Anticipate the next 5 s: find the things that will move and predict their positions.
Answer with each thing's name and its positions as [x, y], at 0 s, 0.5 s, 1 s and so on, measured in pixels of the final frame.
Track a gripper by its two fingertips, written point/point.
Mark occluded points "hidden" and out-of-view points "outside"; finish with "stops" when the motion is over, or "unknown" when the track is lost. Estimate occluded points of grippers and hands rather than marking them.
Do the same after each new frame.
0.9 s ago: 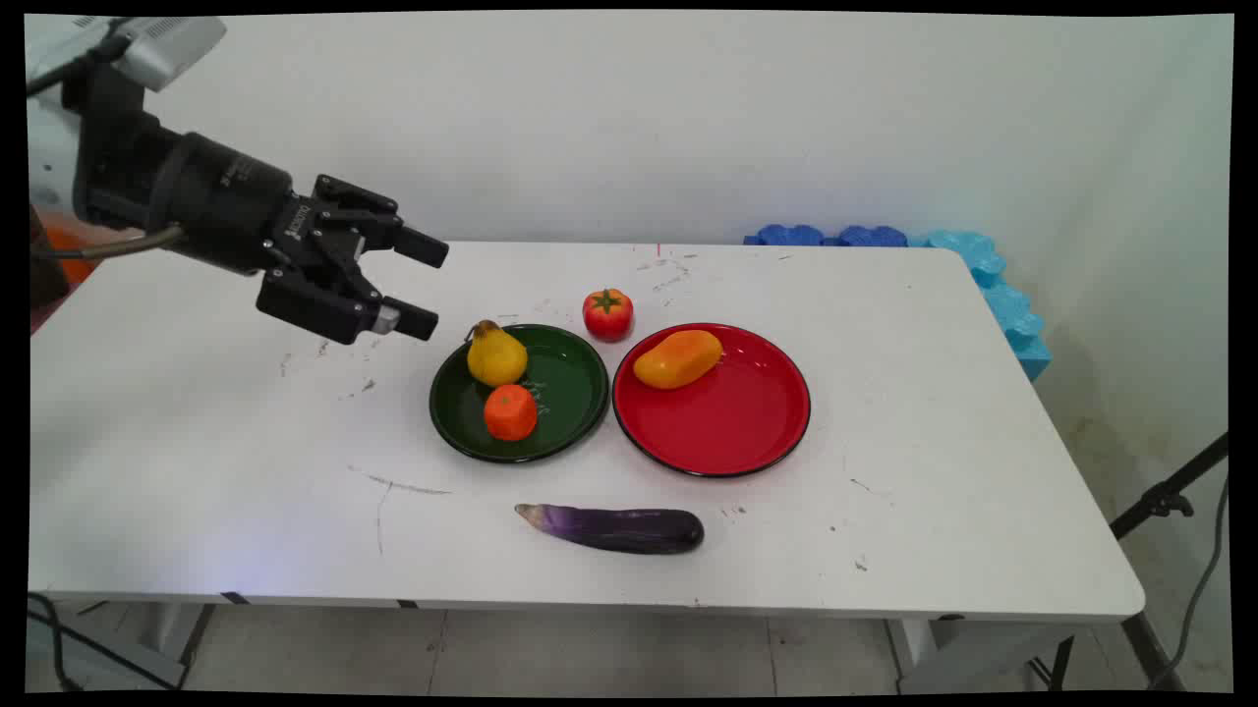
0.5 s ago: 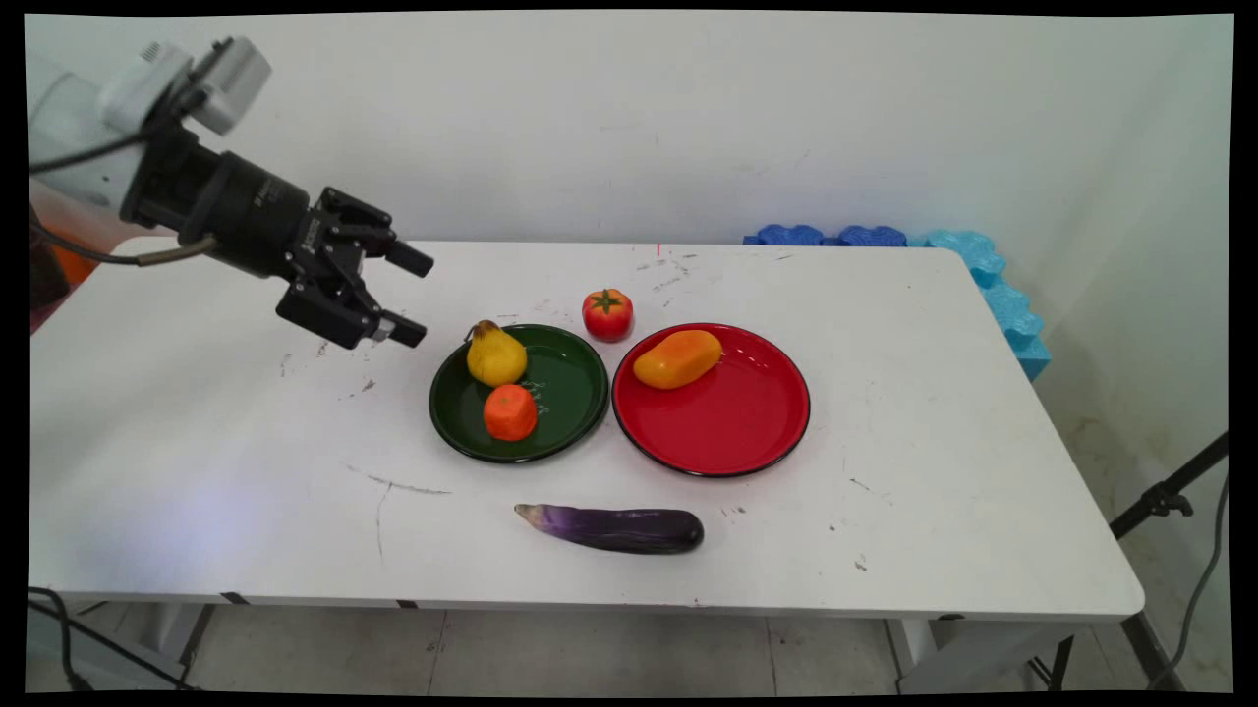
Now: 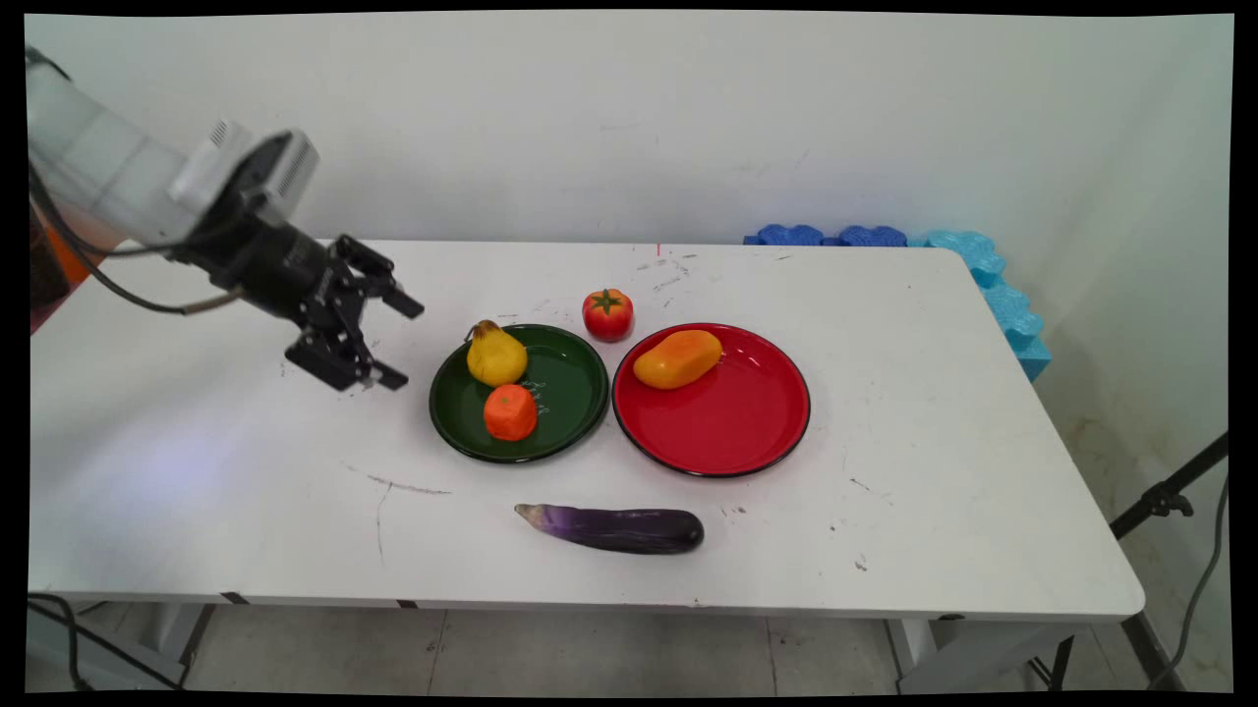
orange carrot chunk: [511, 412] [511, 412] [511, 412] [511, 412] [516, 405] [521, 399] [545, 371] [579, 386] [595, 426] [602, 458] [609, 468]
black robot gripper: [421, 310]/[405, 381] [454, 351]/[436, 420] [498, 359]/[483, 427] [527, 373]/[510, 430] [535, 372]/[522, 421] [542, 371]/[534, 413] [561, 343]/[565, 383] [599, 357]/[603, 395] [614, 396]/[620, 435] [620, 426]/[626, 468] [629, 436]/[633, 479]

